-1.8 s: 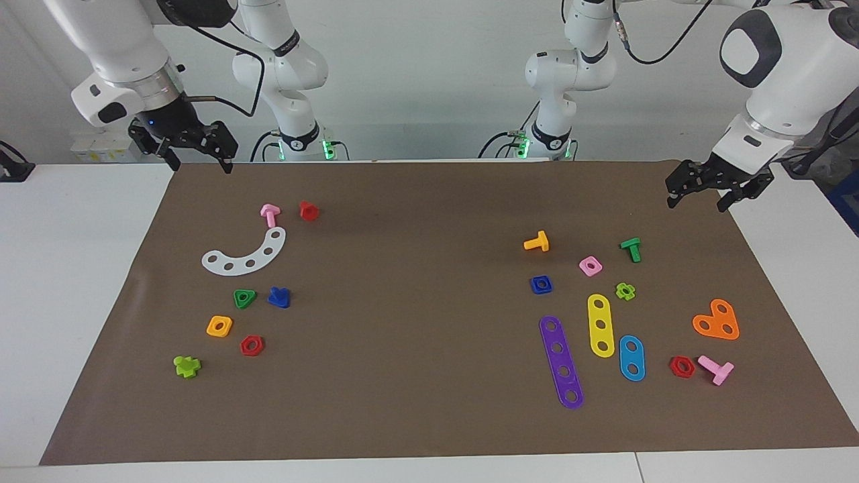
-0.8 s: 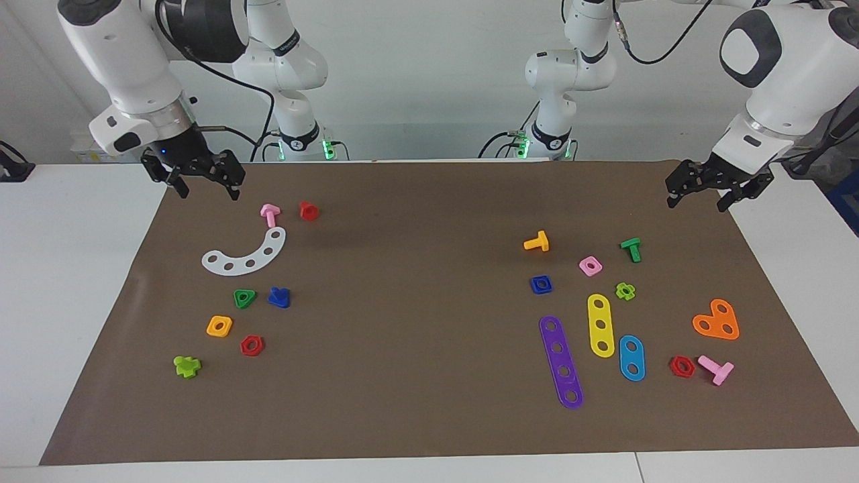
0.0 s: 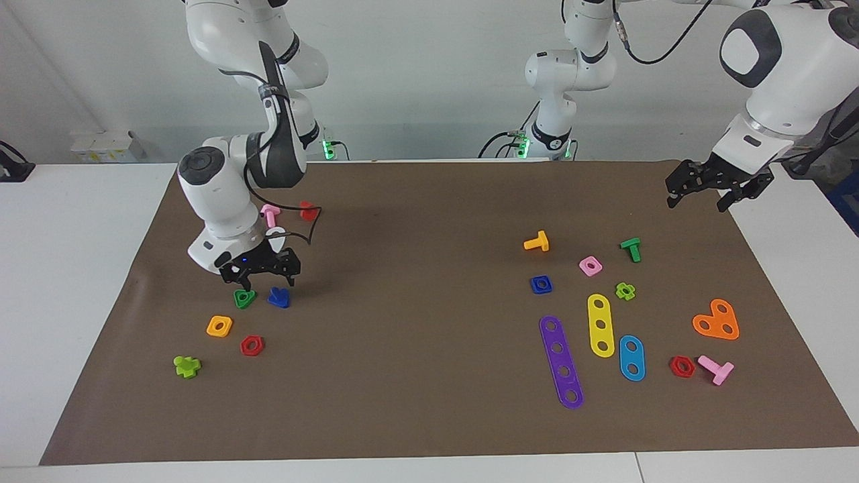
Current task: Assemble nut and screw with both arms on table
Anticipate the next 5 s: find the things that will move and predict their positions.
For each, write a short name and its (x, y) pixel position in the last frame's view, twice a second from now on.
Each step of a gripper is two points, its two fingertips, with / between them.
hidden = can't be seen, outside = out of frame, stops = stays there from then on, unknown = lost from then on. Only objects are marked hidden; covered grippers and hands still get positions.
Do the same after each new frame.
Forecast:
blue triangular-head screw: (279, 298) (279, 298) (279, 298) (278, 299) (287, 292) (391, 285) (456, 290) (466, 296) stops
robot's left gripper: (675, 203)/(722, 206) (675, 203)/(722, 206) (675, 203)/(722, 206) (675, 203)/(722, 206) (675, 203)/(722, 206) (675, 203)/(722, 206) (674, 203)/(721, 206) (669, 203)/(717, 207) (636, 213)/(679, 215) (583, 255)/(622, 254) (550, 288)/(583, 285)
robot's right gripper: (250, 289)/(290, 284) (263, 298)/(291, 292) (268, 299)/(285, 295) (273, 299)/(281, 297) (276, 292)/(284, 291) (399, 277)/(408, 277) (463, 289)/(471, 290) (461, 295)/(468, 295) (462, 297)/(469, 297) (460, 298)/(469, 298) (386, 278)/(428, 284)

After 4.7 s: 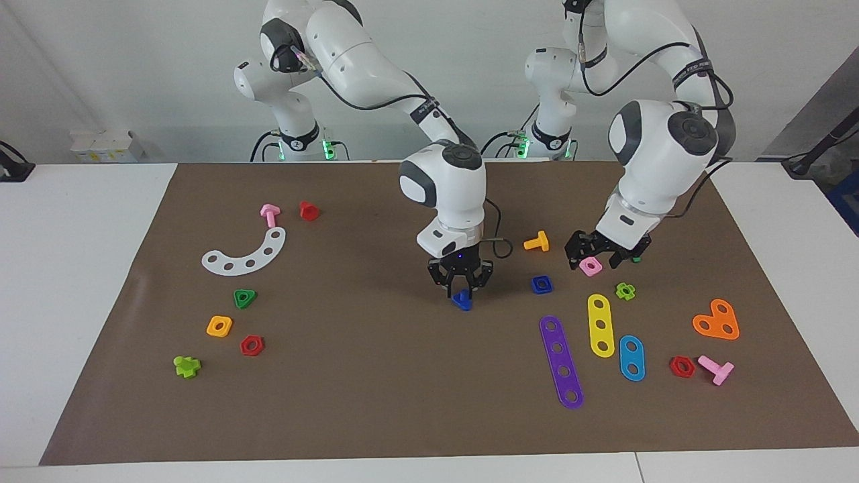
blue square nut: (541, 284) (541, 284) (541, 284) (541, 285) (542, 287) (528, 288) (481, 286) (465, 288) stops
robot's left gripper: (574, 267)/(611, 265) (541, 291)/(572, 289) (528, 286)/(556, 284) (532, 285)/(557, 283) (536, 285)/(553, 284) (529, 291)/(547, 290) (472, 286)/(490, 285) (457, 288)/(475, 287) (459, 292)/(477, 291) (456, 294)/(482, 293) (486, 303)/(524, 298)
robot's right gripper: (449, 296)/(468, 297) (340, 271)/(386, 279) (206, 231)/(255, 238) (174, 176)/(224, 182) (182, 175)/(231, 180) stops

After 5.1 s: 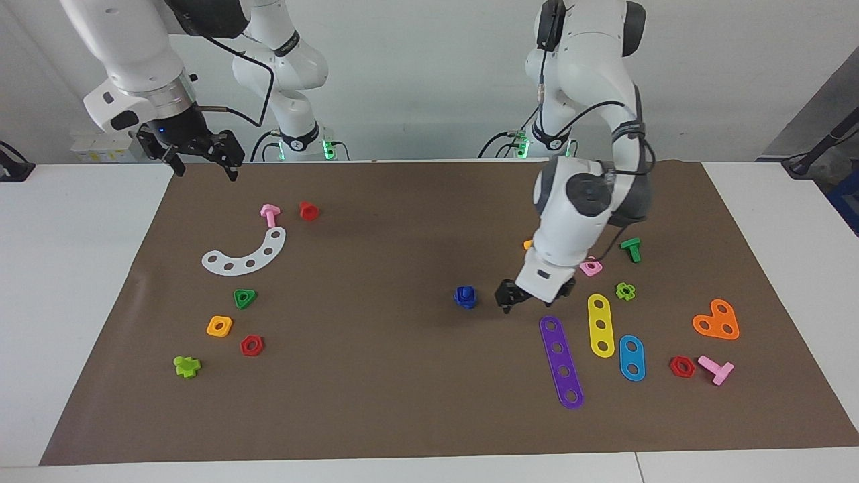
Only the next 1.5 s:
robot's left gripper: (506, 308)/(543, 302) (636, 270)/(678, 266) (657, 224)/(703, 220) (659, 206)/(706, 203)

